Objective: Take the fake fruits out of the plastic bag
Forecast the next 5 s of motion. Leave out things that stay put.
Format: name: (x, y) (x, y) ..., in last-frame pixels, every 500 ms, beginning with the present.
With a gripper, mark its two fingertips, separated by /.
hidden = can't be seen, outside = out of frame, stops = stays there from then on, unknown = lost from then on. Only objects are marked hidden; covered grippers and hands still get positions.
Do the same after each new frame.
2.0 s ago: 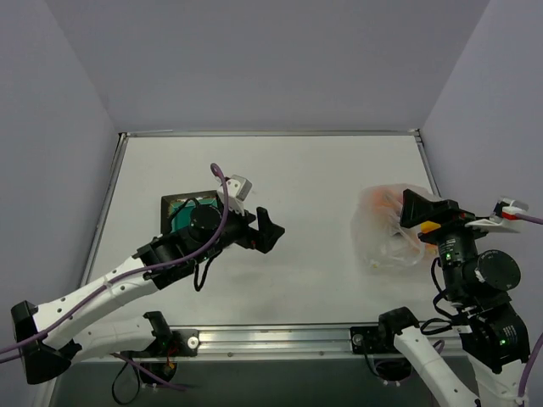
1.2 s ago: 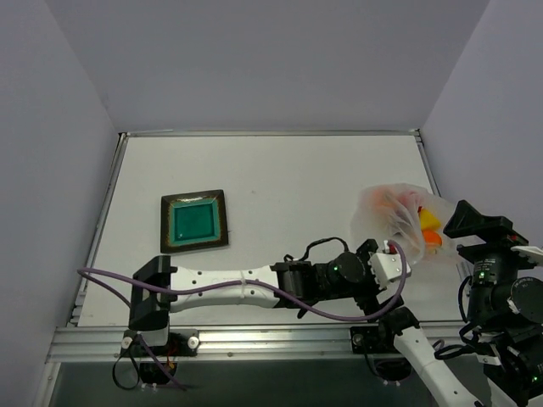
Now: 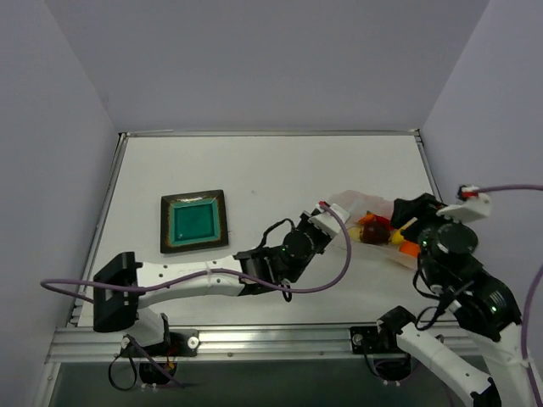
translucent plastic bag: (378, 229) (352, 248) (349, 243) (331, 217) (330, 218) (336, 221) (335, 220) (333, 218) stops
dark red apple: (374, 233) (346, 245) (346, 239) (328, 217) (327, 216) (327, 216) (327, 216) hidden hidden hidden hidden
round orange: (411, 248) (376, 271) hidden (365, 222) hidden (362, 217) (361, 220) (358, 222) (359, 224) stops
yellow pear: (400, 235) (370, 255) hidden hidden (350, 199) (352, 199) (353, 201) (354, 203) stops
bright red apple: (384, 224) (357, 229) (355, 223) (328, 196) (325, 195) (327, 193) (327, 194) (327, 195) hidden (328, 192) (328, 192)
orange fruit with green stem: (367, 220) (341, 220) (338, 213) (309, 200) (307, 199) (306, 200) (307, 200) (307, 200) hidden (308, 200) (307, 200)
robot's left gripper: (331, 217)/(331, 217) (292, 228)/(292, 228) (296, 237)/(296, 237) (301, 244)/(301, 244) (298, 223)/(298, 223) (293, 214)/(293, 214) (285, 226)/(309, 237) (328, 231)/(339, 237) (316, 212)/(341, 225) (327, 210)/(350, 226) (326, 212)/(340, 223)
robot's right gripper: (398, 201)/(414, 207) (361, 226)/(365, 227) (372, 204)/(372, 204) (318, 171)/(335, 174) (337, 201)/(343, 201) (377, 234)/(377, 234) (369, 212)/(371, 213) (366, 219)/(368, 220) (365, 222)/(367, 223) stops

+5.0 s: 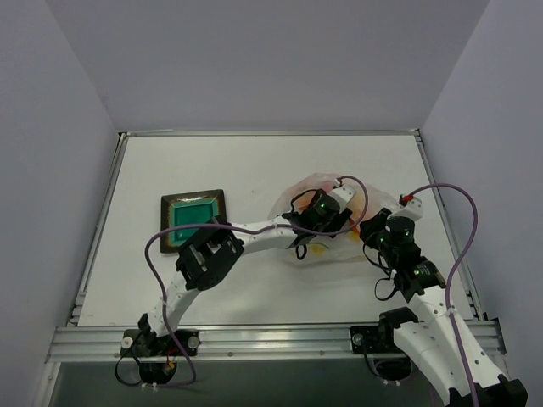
translucent plastic bag: (331, 218) (334, 218) (332, 219) (329, 220) (329, 220) (332, 218) (343, 216) (330, 214) (316, 217) (323, 220) (321, 219)
dark red apple: hidden (335, 210) hidden hidden hidden (194, 218) stops
round orange: (361, 226) (360, 224) (360, 223) (360, 223) (360, 223) (361, 225) (365, 221) hidden (337, 229) (344, 229) (340, 225)
yellow pear: (355, 206) (353, 206) (352, 206) (351, 205) (351, 205) (352, 206) (355, 199) (349, 195) (336, 208) (342, 203) (344, 203)
bright red apple: (328, 192) (328, 195) (327, 195) (327, 195) (327, 195) (327, 196) (326, 191) (324, 188) (314, 200) (317, 191) (317, 189)
orange fruit with green stem: (307, 200) hidden hidden (305, 199) (305, 199) (305, 200) (304, 197) (300, 196) (288, 194) (297, 196) (296, 197)
robot's left gripper: (327, 212)/(341, 222) (325, 209)/(340, 220) (221, 195)/(240, 196) (179, 218)/(196, 210) (179, 220)/(204, 207) (273, 246)/(292, 258) (336, 229)/(356, 243) (316, 222)/(337, 231) (295, 218)/(317, 226) (324, 217)/(345, 228) (323, 217)/(347, 229)
robot's right gripper: (362, 223)/(364, 224) (363, 222)/(365, 223) (362, 222)/(364, 222) (361, 217)/(365, 219) (362, 211)/(380, 219) (353, 215)/(373, 222) (366, 212)/(385, 221) (367, 209)/(367, 209) (362, 205)/(362, 205) (363, 225)/(363, 225) (356, 221)/(356, 221)

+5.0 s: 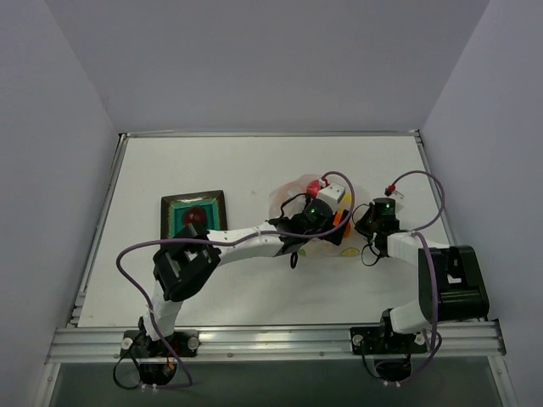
round orange: (340, 225) (338, 223) (330, 222) (257, 212) (194, 218) hidden hidden (178, 232) (177, 232) (177, 232) hidden
yellow pear: (344, 203) (344, 202) (341, 202) (339, 203) (339, 203) (339, 203) (339, 203) (339, 202) (334, 209) (335, 212) (335, 216)
bright red apple: (316, 189) (318, 188) hidden (317, 190) (317, 190) (317, 190) (318, 190) (318, 188) hidden (315, 198) (312, 204)
robot's left gripper: (323, 218)/(346, 229) (323, 221)/(346, 233) (319, 227)/(335, 236) (280, 209)/(298, 218) (178, 238)/(197, 231) (170, 241)/(187, 231) (168, 234)/(192, 219) (268, 230)/(290, 235) (303, 219)/(325, 226) (271, 199)/(304, 211) (259, 196)/(286, 204)

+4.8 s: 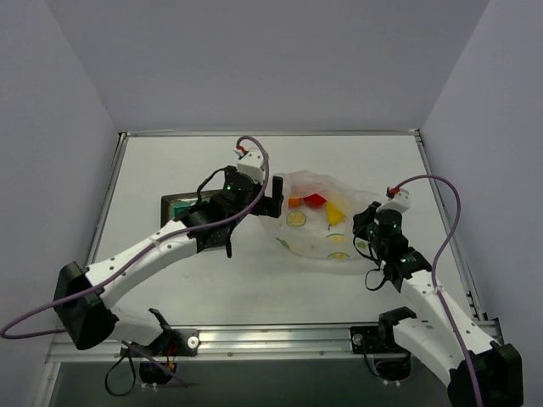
translucent plastic bag: (319, 216) (317, 207) (316, 210) (318, 223) (320, 236) (320, 243) stops
yellow pear: (335, 212) (336, 223) (337, 235) (335, 247) (327, 250) (325, 249) (326, 250) (326, 250) (326, 251) (329, 252) (330, 252)
bright red apple: (315, 198) (308, 214) (306, 228) (312, 231) (314, 224) (315, 227) (315, 228) (315, 228) (315, 229) hidden hidden
orange fruit with green stem: (294, 198) (283, 216) (281, 232) (289, 239) (292, 239) (295, 244) hidden hidden (297, 246) (292, 242) (291, 241)
robot's left gripper: (255, 191)/(284, 199) (276, 195)/(276, 195) (273, 168)/(273, 168) (282, 180)/(282, 180) (275, 192)/(278, 193) (270, 208)/(300, 220) (314, 241)/(320, 245) (283, 277)/(283, 277) (303, 256)/(313, 261) (330, 256)/(342, 264) (320, 238)/(332, 243)
robot's right gripper: (355, 216)/(355, 216) (354, 212)/(354, 212) (363, 187)/(363, 187) (366, 220)/(366, 220) (360, 229)/(360, 229) (358, 232)/(359, 233) (357, 234)/(358, 234) (356, 234)/(357, 235) (353, 235)/(354, 236) (350, 233)/(360, 239) (358, 227)/(367, 232)

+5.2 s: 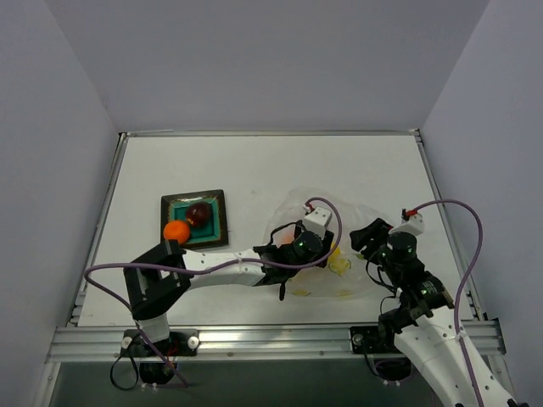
translucent plastic bag: (324, 245) (326, 246) (323, 248) (318, 250) (308, 251) (307, 252) (307, 248) (307, 248) (307, 248) (311, 246) (315, 244)
yellow pear: (330, 253) (330, 252) (328, 255) (325, 256) (321, 242) (321, 214) (221, 212) hidden hidden hidden (210, 230)
robot's left gripper: (319, 244)/(331, 249) (315, 244)/(327, 248) (310, 241)/(333, 249) (313, 250)/(336, 258) (317, 251)/(334, 256) (320, 215)/(336, 221) (213, 215)/(233, 213) (200, 228)/(220, 225) (196, 224)/(224, 219) (250, 239)/(268, 244) (312, 248)/(330, 256)
robot's right gripper: (353, 233)/(364, 240) (354, 234)/(354, 234) (335, 264)/(337, 264) (332, 273)/(336, 275) (322, 274)/(326, 276) (325, 273)/(329, 275) (327, 269)/(330, 271) (326, 267)/(330, 269) (327, 265)/(330, 266) (329, 261)/(331, 262) (335, 256)/(337, 257)

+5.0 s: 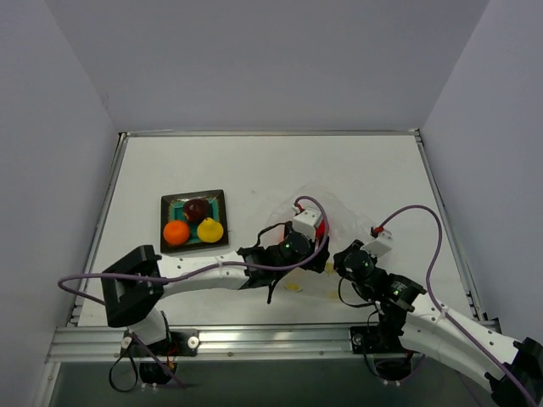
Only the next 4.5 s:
bright red apple: (316, 229) (318, 227) hidden (321, 224) (275, 216) (212, 209) (169, 204) (174, 206) stops
robot's left gripper: (312, 248)/(330, 256) (308, 231)/(332, 236) (306, 228)/(329, 233) (313, 229)/(334, 234) (281, 219)/(300, 221) (169, 190)/(184, 174) (162, 211)/(173, 194) (167, 215)/(181, 193) (189, 194)/(206, 180) (295, 243)/(298, 244)

